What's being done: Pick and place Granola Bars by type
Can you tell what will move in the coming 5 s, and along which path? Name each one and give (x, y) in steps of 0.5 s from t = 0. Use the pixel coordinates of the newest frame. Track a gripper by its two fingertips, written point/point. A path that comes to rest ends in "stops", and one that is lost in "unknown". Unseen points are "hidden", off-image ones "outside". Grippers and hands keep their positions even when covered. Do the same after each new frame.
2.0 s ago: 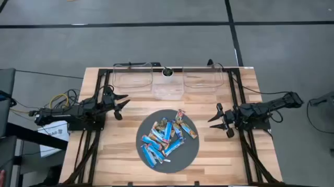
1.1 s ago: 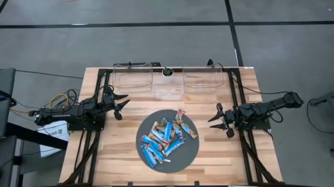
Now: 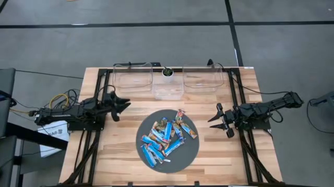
robot's left gripper: (131, 101)/(131, 104) (132, 111)/(131, 113) (133, 114)/(133, 118) (141, 121)/(140, 125) (148, 134)/(146, 138) (151, 132)/(150, 137) (147, 130)/(146, 134) (147, 132)/(146, 136) (148, 136)/(146, 140) (148, 138)/(146, 142) (148, 140)/(146, 143)

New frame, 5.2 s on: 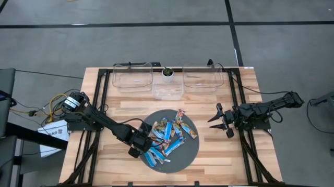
light blue granola bar: (152, 143) (152, 143) (150, 138) (140, 119) (134, 108) (134, 108) hidden (137, 112) (136, 113) (136, 114) (140, 114)
robot's left gripper: (147, 141)/(147, 142) (147, 143)/(147, 143) (146, 137)/(146, 137) (130, 118)/(130, 118) (129, 115)/(129, 115) (132, 114)/(133, 115) (136, 112)/(139, 115) (135, 105)/(139, 108) (135, 108)/(139, 110) (137, 111)/(140, 113) (141, 113)/(141, 113)

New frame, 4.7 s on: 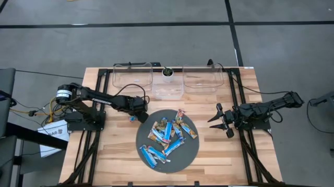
light blue granola bar: (136, 114) (142, 114) (142, 97) (141, 95) (136, 87) (132, 79) (127, 75) (126, 78) (126, 80) stops
robot's left gripper: (138, 112)/(140, 113) (145, 111)/(146, 111) (146, 95)/(147, 96) (145, 93)/(145, 94) (147, 86)/(148, 87) (142, 78)/(143, 79) (127, 73)/(128, 73) (123, 74)/(124, 75) (124, 76)/(125, 77) (123, 76)/(127, 77) (129, 75)/(133, 77)

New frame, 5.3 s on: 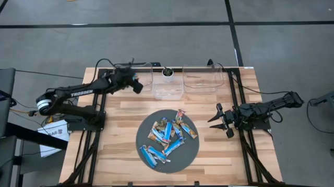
light blue granola bar: (148, 156) (148, 156) (148, 156) (148, 156) (148, 156) (148, 156) (149, 156) (150, 155) (150, 154) (151, 157) (161, 162)
robot's left gripper: (135, 76)/(139, 79) (150, 107)/(149, 112) (144, 128)/(141, 134) (142, 139)/(139, 144) (146, 152)/(142, 156) (150, 158)/(146, 161) (151, 153)/(147, 157) (151, 151)/(147, 154) (149, 151)/(148, 153) (150, 154)/(149, 155) (162, 162)/(161, 163)

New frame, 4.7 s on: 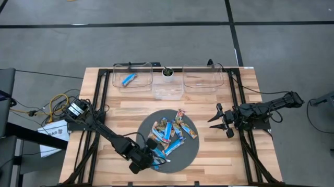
light blue granola bar: (151, 159) (168, 164) (174, 151) (178, 131) (176, 101) (171, 83) (167, 81) (165, 84) (164, 86) (164, 88) (166, 90)
robot's left gripper: (153, 158)/(152, 159) (170, 162)/(169, 163) (180, 147)/(180, 149) (181, 130)/(181, 132) (176, 97)/(177, 98) (169, 78)/(170, 79) (167, 81)/(168, 82) (164, 86)/(165, 86) (164, 86)/(164, 86) (162, 85)/(165, 86) (168, 86)/(170, 88)

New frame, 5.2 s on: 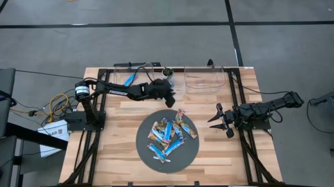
dark blue granola bar: (178, 131) (178, 131) (178, 131) (178, 131) (178, 131) (178, 131) (178, 131) (178, 131) (182, 127) (184, 112) (183, 96)
robot's left gripper: (174, 91)/(176, 93) (181, 109)/(180, 113) (175, 118)/(173, 121) (177, 126)/(174, 128) (181, 126)/(179, 129) (180, 127)/(176, 131) (180, 127)/(175, 131) (178, 129)/(176, 130) (181, 126)/(181, 127) (183, 114)/(183, 115) (179, 91)/(180, 92)

